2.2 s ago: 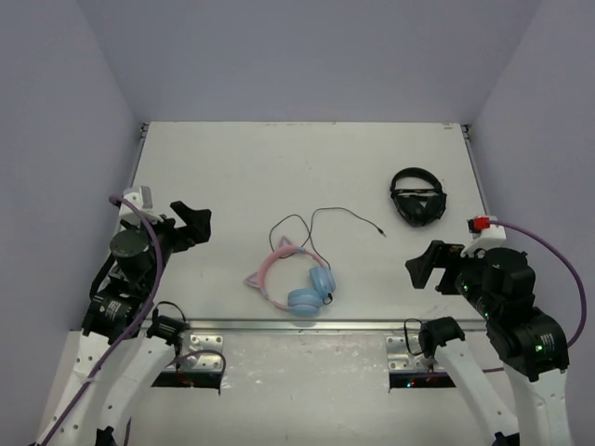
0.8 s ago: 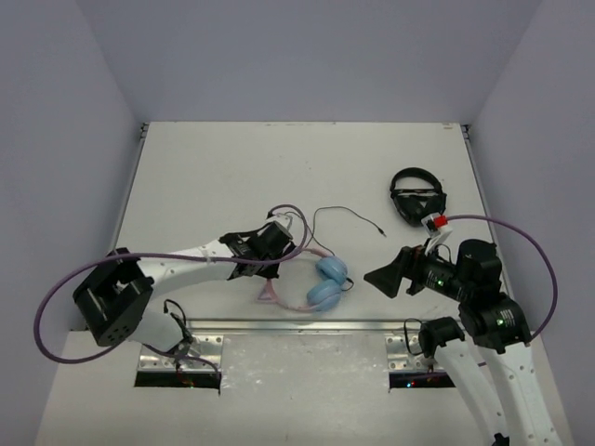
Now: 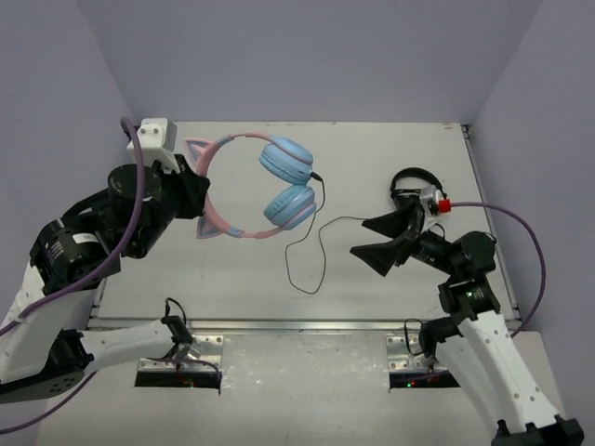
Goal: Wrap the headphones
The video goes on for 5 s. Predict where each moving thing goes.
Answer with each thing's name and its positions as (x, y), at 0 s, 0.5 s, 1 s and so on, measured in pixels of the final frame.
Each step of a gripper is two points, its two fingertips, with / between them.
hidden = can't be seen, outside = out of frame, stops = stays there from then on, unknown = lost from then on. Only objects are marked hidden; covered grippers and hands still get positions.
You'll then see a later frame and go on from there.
pink and blue cat-ear headphones: (253, 186) (266, 189) (271, 190) (240, 173) (217, 147) (240, 166) (255, 182) (241, 177) (192, 143) (155, 113) (193, 124)
thin black audio cable: (319, 244) (321, 245) (323, 243) (318, 231) (299, 220) (303, 228) (310, 234) (306, 222) (273, 207) (235, 211) (244, 231)
robot's left gripper: (206, 181)/(208, 182) (220, 186)/(222, 186) (226, 189)/(227, 189) (207, 180)/(208, 179) (186, 171)/(187, 170) (210, 183)/(211, 182) (213, 194)/(214, 193) (223, 199)/(224, 198) (194, 171)/(194, 171) (129, 156)/(129, 154) (157, 146)/(158, 144)
robot's right gripper: (351, 247)/(361, 223) (312, 241)/(311, 219) (304, 239)/(304, 232) (273, 259)/(273, 252) (271, 254)/(274, 250) (277, 252)/(295, 230) (282, 208)/(291, 200) (257, 211)/(261, 205) (224, 233)/(224, 233) (233, 289)/(233, 289) (249, 302)/(249, 302)

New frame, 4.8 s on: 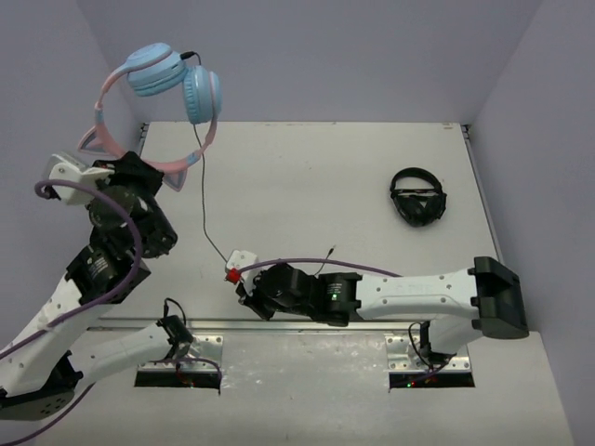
pink and blue cat-ear headphones: (154, 113) (226, 135) (239, 146) (253, 166) (251, 167) (241, 164) (225, 146) (210, 134) (202, 137) (224, 152) (288, 197)
thin black audio cable: (226, 221) (262, 238) (283, 236) (290, 242) (286, 241) (278, 239) (267, 247) (264, 254) (259, 255) (266, 257) (290, 249)
robot's left gripper: (136, 154)/(137, 152) (185, 155)/(187, 154) (198, 160)/(199, 160) (209, 173)/(210, 173) (212, 176)/(213, 175) (211, 178)/(211, 177) (190, 167)/(191, 166) (182, 161)/(183, 160) (175, 162)/(176, 161) (185, 175)/(186, 174) (251, 188)/(252, 188)
robot's right gripper: (240, 300)/(240, 300) (265, 303)/(276, 284) (293, 268)/(316, 242) (297, 202)/(310, 191) (292, 205)/(294, 203) (271, 206)/(271, 206) (247, 236)/(247, 236) (241, 258)/(242, 256) (231, 270)/(231, 270) (233, 259)/(233, 259) (288, 207)/(288, 207)

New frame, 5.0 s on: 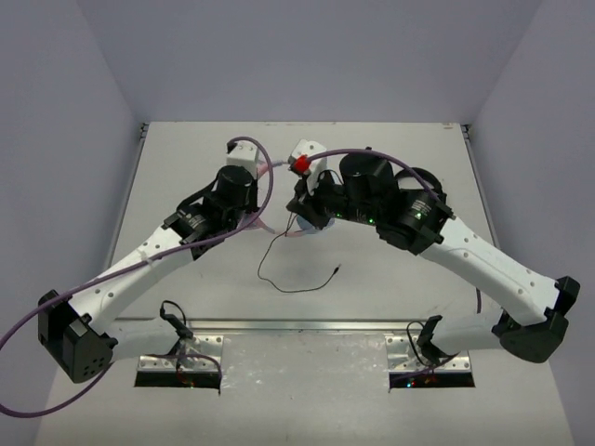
pink and blue cat-ear headphones: (289, 198) (282, 211) (297, 220) (303, 237) (300, 241) (294, 236) (287, 232) (293, 219) (263, 149) (261, 125) (251, 130)
thin black audio cable: (290, 249) (300, 254) (338, 247) (333, 246) (324, 247) (317, 244) (311, 241) (299, 222) (271, 177) (275, 179) (260, 189)
robot's left gripper: (251, 188)/(253, 188) (246, 193)/(247, 194) (265, 203)/(266, 204) (274, 213)/(275, 214) (275, 216)/(276, 217) (268, 210)/(270, 211) (255, 200)/(257, 201) (256, 184)/(259, 186) (219, 141)/(221, 141) (208, 120)/(211, 119) (198, 133)/(201, 132)
robot's right gripper: (288, 207)/(288, 207) (328, 212)/(328, 212) (338, 183)/(338, 183) (329, 196)/(329, 196) (317, 201)/(317, 201) (315, 199)/(315, 199) (316, 192)/(316, 191) (291, 199)/(293, 193) (255, 233)/(255, 232) (268, 274)/(268, 274) (261, 282)/(261, 282)

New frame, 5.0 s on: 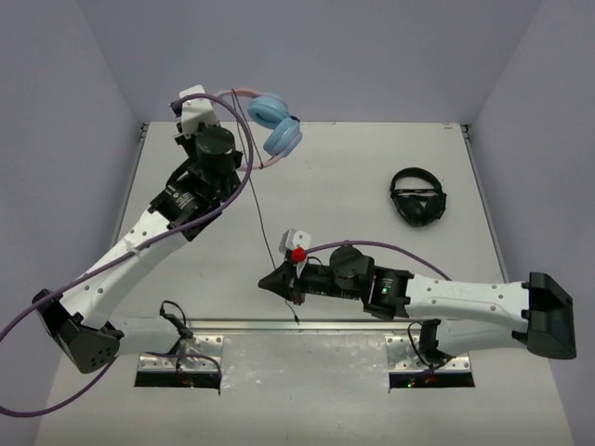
pink and blue cat-ear headphones: (250, 128) (261, 154) (280, 197) (293, 212) (294, 213) (291, 215) (283, 218) (279, 211) (271, 191) (268, 177) (260, 164)
thin black audio cable: (259, 189) (274, 197) (298, 217) (302, 212) (303, 207) (300, 209) (294, 211) (291, 205) (284, 188) (270, 178) (259, 164)
robot's left gripper: (197, 130)/(200, 129) (214, 152)/(217, 151) (242, 177)/(244, 177) (267, 183)/(269, 184) (266, 181)/(268, 183) (265, 183)/(266, 184) (253, 184)/(255, 186) (247, 176)/(248, 178) (237, 165)/(239, 166) (222, 153)/(224, 153) (212, 142)/(213, 142)
robot's right gripper: (260, 283)/(260, 283) (279, 245)/(279, 245) (293, 211)/(293, 211) (330, 162)/(330, 162) (330, 154)/(330, 154) (320, 151)/(320, 151) (336, 153)/(336, 153) (332, 171)/(332, 171) (325, 185)/(325, 185) (295, 200)/(295, 200) (264, 219)/(264, 219)

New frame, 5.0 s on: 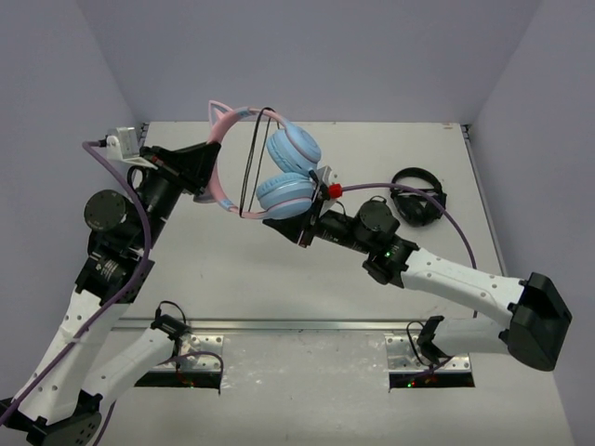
pink and blue cat-ear headphones: (260, 164) (256, 154) (257, 156) (256, 161) (255, 165) (251, 170) (247, 164) (251, 172) (257, 184) (267, 193) (281, 197)
thin black audio cable: (258, 164) (248, 153) (248, 155) (246, 160) (246, 164) (243, 169) (240, 165) (248, 176) (255, 190) (264, 198) (281, 201)
robot's left gripper: (212, 142)/(213, 142) (207, 137)/(209, 137) (207, 136)/(208, 136) (206, 137)/(208, 137) (207, 141)/(209, 142) (207, 144)/(209, 144) (205, 152)/(206, 152) (210, 171)/(211, 169) (215, 192)/(217, 190) (228, 198)/(230, 197) (245, 196)/(247, 195)
robot's right gripper: (264, 220)/(264, 219) (256, 230)/(262, 219) (279, 242)/(300, 216) (288, 199)/(310, 175) (276, 178)/(284, 169) (274, 168)/(275, 168) (263, 204)/(263, 204) (261, 218)/(261, 218) (259, 229)/(259, 229) (262, 236)/(262, 236) (278, 234)/(278, 234)

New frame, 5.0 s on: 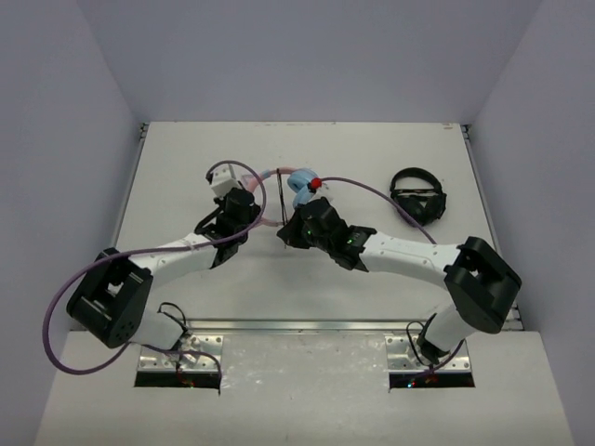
pink and blue cat-ear headphones: (282, 197) (329, 198) (343, 198) (346, 195) (350, 198) (350, 202) (350, 204) (350, 206) (349, 207) (348, 205) (346, 203)
thin black audio cable: (283, 202) (325, 204) (338, 205) (339, 203) (341, 203) stops
robot's left gripper: (247, 196)/(249, 195) (298, 189)/(300, 189) (314, 187)/(315, 187) (314, 186)/(316, 187) (317, 182)/(318, 183) (332, 181)/(333, 182) (353, 184)/(354, 185) (354, 183)/(354, 184) (353, 179)/(353, 181) (350, 164)/(350, 183) (347, 141)/(354, 169)
robot's right gripper: (280, 233)/(280, 233) (316, 229)/(316, 229) (324, 231)/(326, 231) (314, 227)/(326, 233) (325, 208)/(349, 214) (359, 204)/(385, 211) (362, 223)/(387, 226) (361, 240)/(383, 241) stops

